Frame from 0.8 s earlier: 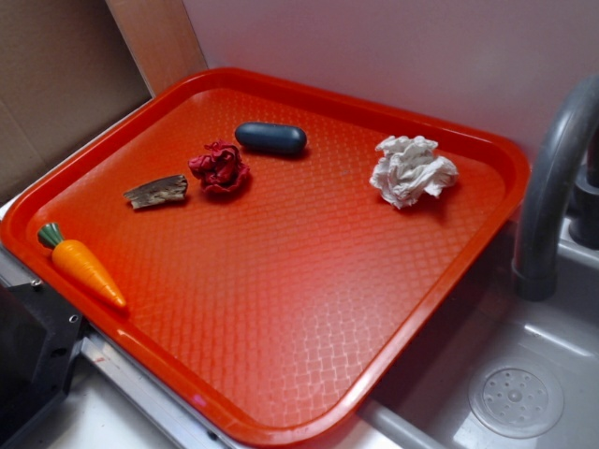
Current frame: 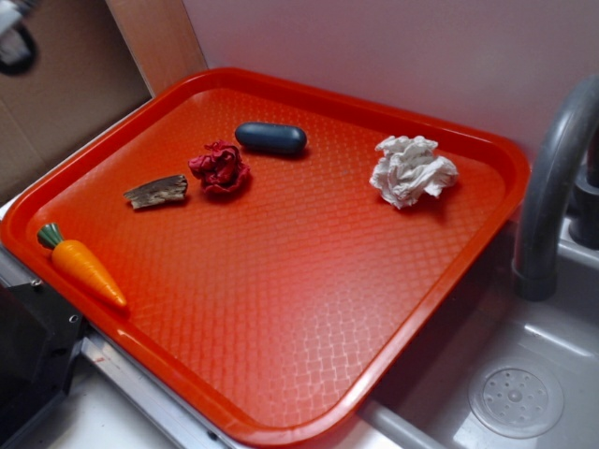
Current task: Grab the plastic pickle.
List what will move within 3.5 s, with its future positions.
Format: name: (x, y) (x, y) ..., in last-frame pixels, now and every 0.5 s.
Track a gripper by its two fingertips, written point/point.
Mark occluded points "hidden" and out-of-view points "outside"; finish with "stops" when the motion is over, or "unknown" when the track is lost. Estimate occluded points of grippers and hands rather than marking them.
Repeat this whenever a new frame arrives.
dark green plastic pickle: (271, 138) (271, 138) (271, 138) (271, 138) (271, 139) (248, 119) (210, 82) (180, 53)
robot's right gripper: outside/(28, 47) outside/(19, 34) (109, 40)/(131, 58) (244, 37)/(256, 75) (291, 110)/(295, 156) (290, 118)/(294, 152) (251, 104)/(259, 129) (189, 32)/(197, 52)

